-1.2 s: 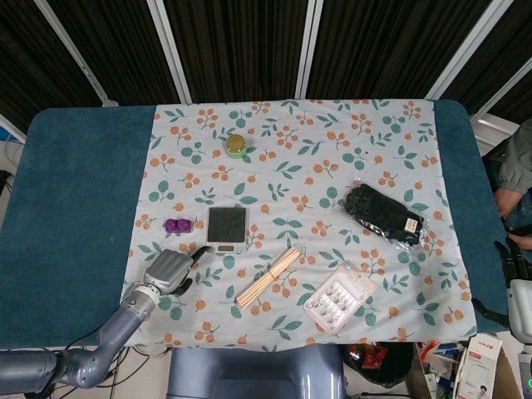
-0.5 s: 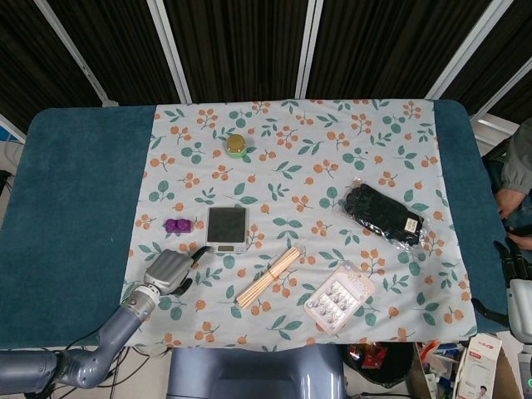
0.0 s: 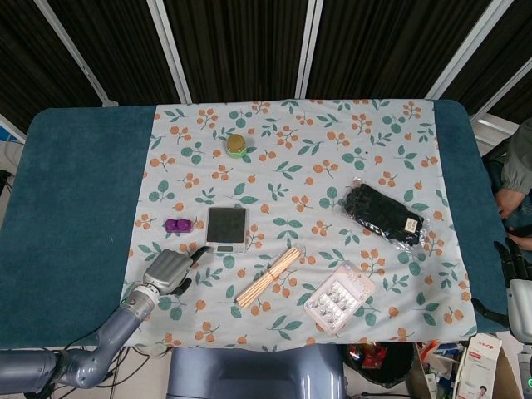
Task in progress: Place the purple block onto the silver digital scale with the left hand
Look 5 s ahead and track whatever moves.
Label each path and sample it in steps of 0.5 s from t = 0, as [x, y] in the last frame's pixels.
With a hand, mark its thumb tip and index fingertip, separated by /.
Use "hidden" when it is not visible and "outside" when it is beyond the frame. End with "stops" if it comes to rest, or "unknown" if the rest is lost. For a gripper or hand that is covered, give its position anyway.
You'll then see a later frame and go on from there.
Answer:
purple toy block: [178, 226] [178, 226] [178, 226] [178, 226] [178, 226] [178, 226] [178, 226] [178, 226] [180, 225] [198, 224] [215, 224]
left robot hand: [189, 280]/[209, 248] [189, 280]/[209, 248] [189, 280]/[209, 248] [192, 269]/[208, 229] [180, 243]/[191, 194] [170, 232]/[182, 185] [173, 237]/[185, 198] [176, 239]/[188, 206] [180, 235]/[189, 210] [197, 234]/[206, 212] [212, 234]/[223, 212]

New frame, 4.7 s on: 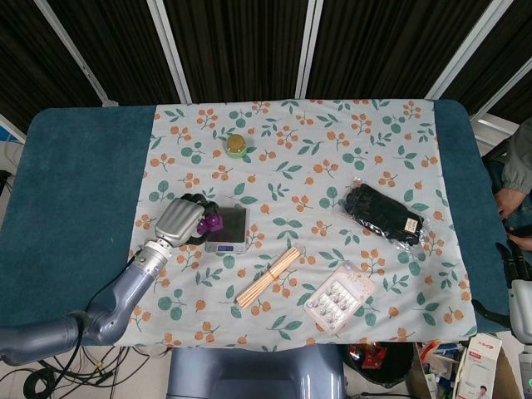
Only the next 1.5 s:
purple toy block: [209, 224] [219, 223] [221, 226] [221, 227]
left robot hand: [206, 235]/[217, 212] [217, 234]/[227, 211] [218, 239]/[236, 199] [199, 234]/[212, 182]

